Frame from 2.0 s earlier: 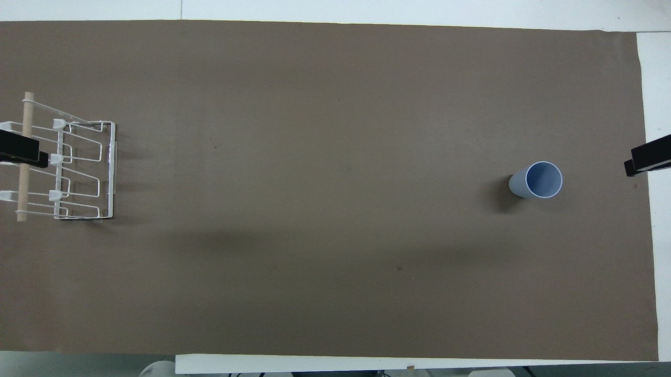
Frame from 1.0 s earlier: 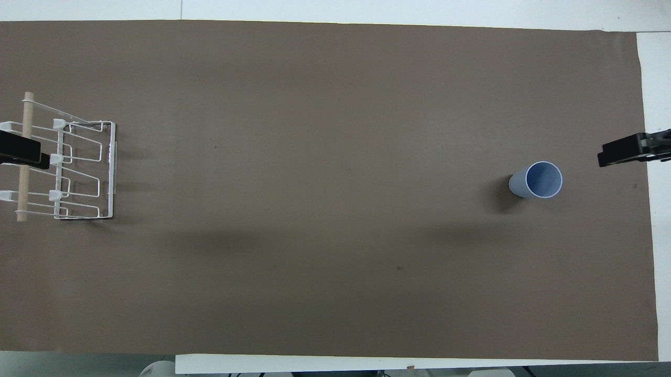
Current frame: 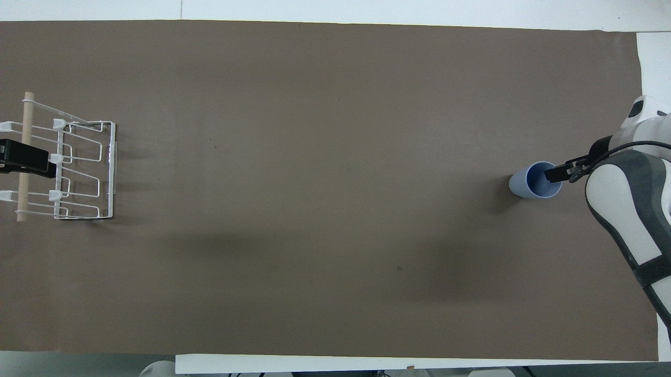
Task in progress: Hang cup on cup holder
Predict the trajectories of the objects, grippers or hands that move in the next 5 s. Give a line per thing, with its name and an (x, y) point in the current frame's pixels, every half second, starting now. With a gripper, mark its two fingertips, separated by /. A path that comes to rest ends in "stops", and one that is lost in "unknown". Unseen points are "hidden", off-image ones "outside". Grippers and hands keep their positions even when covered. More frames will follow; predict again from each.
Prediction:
blue plastic cup: (537, 180) (536, 180) (525, 180) (476, 173) (354, 168) (265, 171) (228, 188) (231, 185) (229, 187) (202, 178) (125, 162)
robot's left gripper: (48, 171)/outside (49, 171)/outside (48, 168)/outside (68, 143)/(23, 180) (119, 130)/(95, 188) (175, 121)/(176, 183) (198, 139)/(200, 196) (233, 159)/(231, 217) (241, 163)/(237, 213) (209, 157)/(206, 204) (130, 141)/(120, 182)
robot's right gripper: (578, 163)/(546, 174) (556, 171)/(535, 178) (546, 177)/(544, 178) (485, 175)/(484, 175) (368, 173)/(367, 173) (275, 182)/(274, 181) (248, 201)/(247, 200) (249, 197)/(247, 196) (248, 199)/(247, 198) (277, 180)/(257, 165) (426, 144)/(391, 131)

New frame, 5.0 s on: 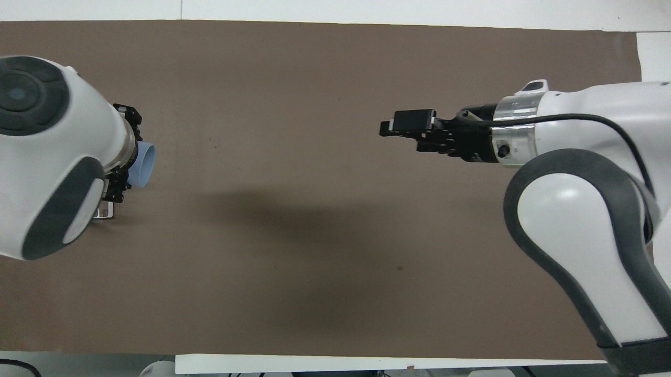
blue plastic cup: (128, 163) (72, 122) (61, 115) (46, 115) (41, 111) (44, 114) (65, 121) hidden (80, 128) stops
robot's left gripper: (133, 141)/(124, 182) (89, 113)/(77, 151) (68, 100)/(61, 140) (54, 101)/(47, 140) (50, 97)/(43, 136) (54, 102)/(46, 138) (69, 91)/(56, 130) (56, 93)/(39, 134) (47, 121)/(12, 159) (65, 136)/(13, 161) (44, 142)/outside
robot's right gripper: (418, 145)/(384, 131) (593, 145)/(541, 140) (667, 176)/(607, 173) outside/(613, 173) stops

